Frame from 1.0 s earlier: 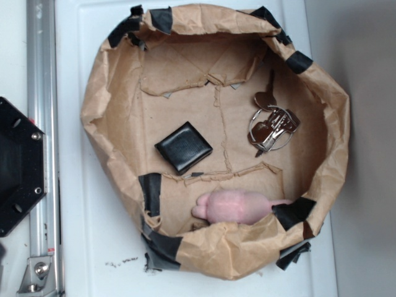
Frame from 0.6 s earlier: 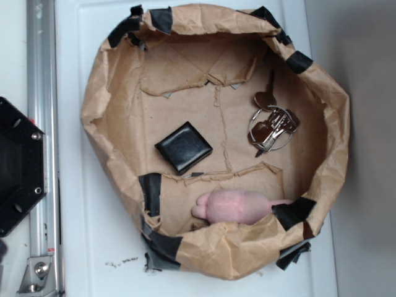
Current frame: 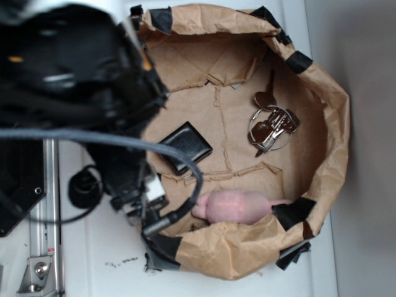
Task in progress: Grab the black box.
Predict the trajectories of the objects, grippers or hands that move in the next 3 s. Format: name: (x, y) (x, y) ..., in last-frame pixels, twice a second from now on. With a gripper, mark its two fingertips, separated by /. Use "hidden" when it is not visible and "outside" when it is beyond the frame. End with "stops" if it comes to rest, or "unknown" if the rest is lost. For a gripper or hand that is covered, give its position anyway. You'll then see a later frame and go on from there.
robot gripper: (93, 127)/(152, 99) (95, 124)/(157, 96) (147, 121)/(207, 100) (164, 143)/(210, 119) (170, 159)/(204, 134) (168, 139)/(200, 120) (162, 105)/(199, 92)

